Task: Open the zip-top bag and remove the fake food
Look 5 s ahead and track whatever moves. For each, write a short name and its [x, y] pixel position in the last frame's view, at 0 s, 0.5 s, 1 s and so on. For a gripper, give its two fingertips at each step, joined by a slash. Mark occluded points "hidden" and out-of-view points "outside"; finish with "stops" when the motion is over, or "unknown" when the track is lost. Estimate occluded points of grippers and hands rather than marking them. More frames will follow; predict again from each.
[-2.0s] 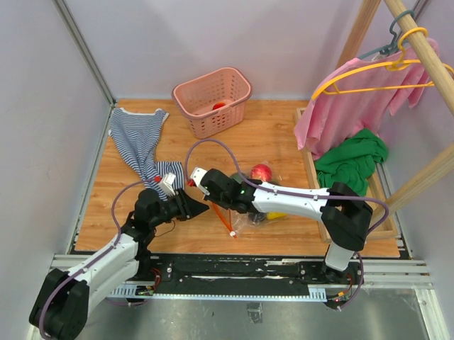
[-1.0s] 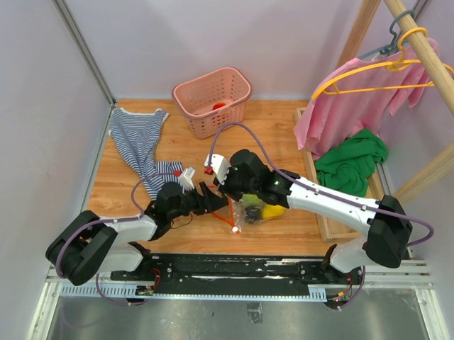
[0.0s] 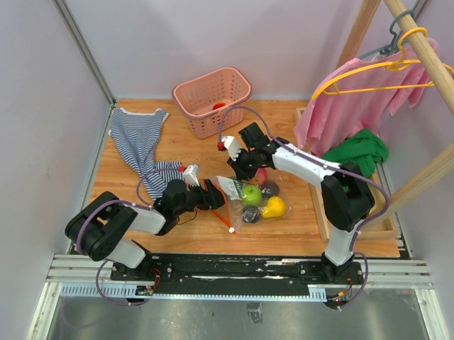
dark green avocado: [232, 192] [230, 192] [229, 193] [224, 195] [216, 201] [207, 208] [205, 204] [217, 200] [224, 195] stops
robot's left gripper: [220, 197]/[231, 197] [220, 195]/[233, 196] [219, 195]/[233, 195] [220, 195]/[231, 195] [212, 199]/[223, 199] [203, 205]/[214, 204] [203, 200]/[212, 201] [217, 195]/[223, 196] [226, 191]/[227, 190] stops
robot's right gripper: [238, 178]/[239, 176] [236, 184]/[237, 182] [233, 191]/[234, 190] [234, 192]/[235, 189] [236, 183]/[238, 174] [235, 192]/[235, 177] [239, 200]/[234, 178] [241, 206]/[232, 178] [237, 205]/[228, 177] [229, 212]/[220, 183] [225, 209]/[219, 184]

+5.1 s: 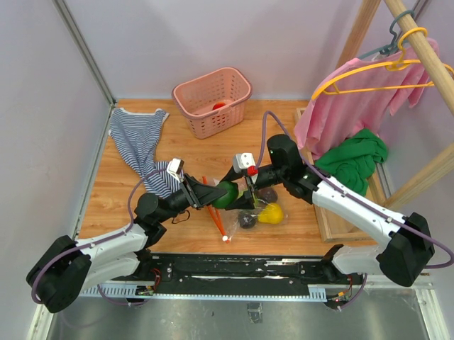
dark green avocado: [225, 195] [225, 196] [229, 194] [235, 188] [231, 157] [228, 125] [222, 105] hidden hidden hidden [214, 103]
red-orange toy fruit: [219, 108] [219, 108] [219, 108] [219, 108] [219, 108] [219, 108] hidden hidden [218, 109] [209, 110] [206, 112]
robot's left gripper: [228, 191]/[226, 189] [227, 191]/[225, 189] [222, 192]/[221, 190] [207, 190]/[216, 193] [186, 188]/[205, 191] [180, 190]/[201, 192] [181, 191]/[201, 192] [181, 191]/[202, 192] [181, 191]/[202, 193] [182, 192]/[203, 194] [180, 188]/[201, 190]
robot's right gripper: [225, 207]/[219, 185] [225, 208]/[219, 186] [228, 207]/[223, 186] [236, 199]/[231, 178] [238, 175]/[239, 154] [228, 134]/[233, 114] [221, 115]/[228, 96] [214, 105]/[226, 89] [218, 94]/[233, 81] [217, 90]/[237, 76] [215, 101]/[231, 81]

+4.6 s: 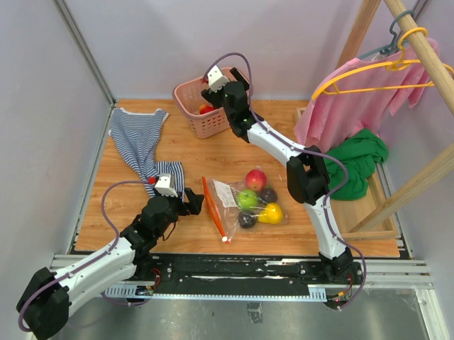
green apple: [248, 200] [248, 200] [248, 200] [248, 200] hidden hidden hidden hidden hidden [240, 193] [240, 193]
red apple: [256, 180] [256, 180] [256, 180] hidden [256, 180] [256, 180] [252, 179] [247, 177] [245, 176] hidden hidden
black round fruit: [247, 220] [247, 220] [247, 220] [247, 220] [247, 220] [247, 220] [246, 217] [245, 213] stops
robot's left gripper: [182, 192]/[203, 194] [180, 188]/[199, 190] [184, 194]/[199, 195] [182, 201]/[195, 198] [170, 202]/[181, 195] [172, 202]/[181, 196] [181, 201]/[188, 197] [202, 200]/[206, 199] [210, 203]/[221, 203] [217, 202]/[227, 202] [221, 201]/[231, 201]
robot's right gripper: [218, 90]/[237, 76] [215, 110]/[229, 86] [229, 173]/[232, 146] [213, 218]/[217, 192] [203, 216]/[217, 193] [212, 211]/[222, 195] [216, 201]/[217, 200] [216, 192]/[216, 191] [217, 191]/[217, 191] [217, 193]/[217, 193] [220, 198]/[224, 184]

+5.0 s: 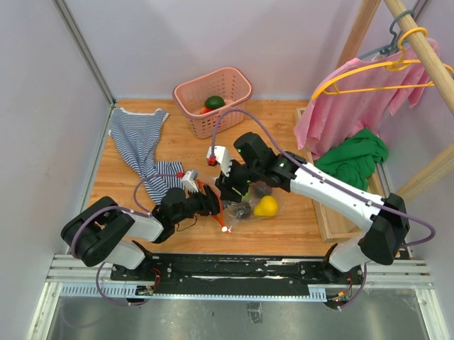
clear zip-top bag with orange zipper: [242, 198] [243, 197] [244, 198] [246, 199] [247, 199] [248, 199] [251, 197] stops
green apple: [240, 193] [240, 191] [242, 193] [238, 197] [237, 200] [236, 201] [229, 199] [217, 197] [208, 194] [216, 188] [227, 178]
red apple: hidden [250, 176] [248, 174] hidden hidden hidden [250, 180] hidden [259, 172] stops
yellow pear: [266, 207] [266, 207] [268, 206] [269, 207] [268, 209] [269, 210] [272, 207] [276, 204] stops
dark purple plum: [262, 189] [263, 188] [265, 189] [265, 190] [265, 191] [265, 192] [269, 189] [274, 186] stops
black round fruit: [243, 210] [243, 210] [246, 211] [247, 213] [246, 214] [247, 214] [248, 210] [252, 207] stops
robot's left gripper: [221, 201]/[231, 201] [222, 199]/[233, 200] [224, 198]/[235, 199] [227, 201]/[238, 200] [226, 201]/[238, 200] [227, 200]/[240, 199] [222, 195]/[235, 195] [209, 197]/[222, 197] [203, 193]/[217, 193] [214, 188]/[224, 187] [232, 176]/[233, 177]
robot's right gripper: [221, 198]/[225, 183] [247, 172]/[248, 171] [249, 183]/[250, 182] [248, 192]/[248, 191] [244, 197]/[245, 196] [243, 199]/[243, 198] [249, 194]/[250, 193] [254, 187]/[256, 184] [251, 181]/[254, 173] [256, 191]/[254, 163] [251, 188]/[243, 158]

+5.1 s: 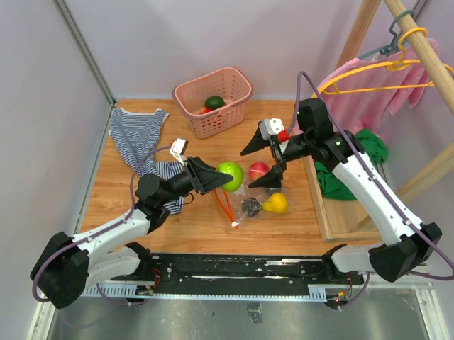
green apple: [229, 176] [231, 174] [231, 172] [230, 170] [228, 161] [227, 154] hidden hidden hidden hidden hidden
robot's left gripper: [234, 174]/[232, 175] [236, 171]/[232, 172] [238, 171]/[233, 172] [236, 170]/[231, 170] [230, 172]/[227, 173] [216, 183]/[216, 188] [201, 193]/[212, 195] [195, 198]/[208, 198] [194, 199]/[208, 198] [194, 199]/[208, 199] [195, 204]/[206, 202]
robot's right gripper: [248, 185]/[240, 155] [235, 188]/[225, 159] [228, 190]/[220, 164] [227, 187]/[219, 162] [225, 182]/[217, 157] [217, 158]/[216, 135] [207, 119]/[215, 99] [208, 100]/[223, 85] [215, 97]/[233, 86] [213, 94]/[234, 82] [214, 93]/[235, 78]

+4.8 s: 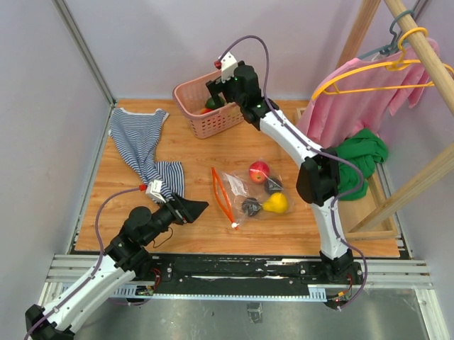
robot's left gripper: [195, 203]/[207, 202] [196, 204]/[207, 202] [196, 204]/[207, 202] [198, 203]/[210, 202] [199, 204]/[212, 203] [203, 202]/[214, 202] [213, 198]/[219, 199] [220, 199]/[225, 200] [225, 201]/[230, 202] [232, 202]/[240, 202] [233, 203]/[244, 203]
robot's right gripper: [214, 92]/[235, 79] [213, 104]/[231, 87] [220, 127]/[233, 106] [232, 156]/[238, 132] [251, 197]/[246, 169] [262, 217]/[255, 192] [260, 211]/[255, 187] [260, 211]/[256, 192] [259, 211]/[256, 197] [258, 210]/[256, 202] [255, 208]/[254, 205]

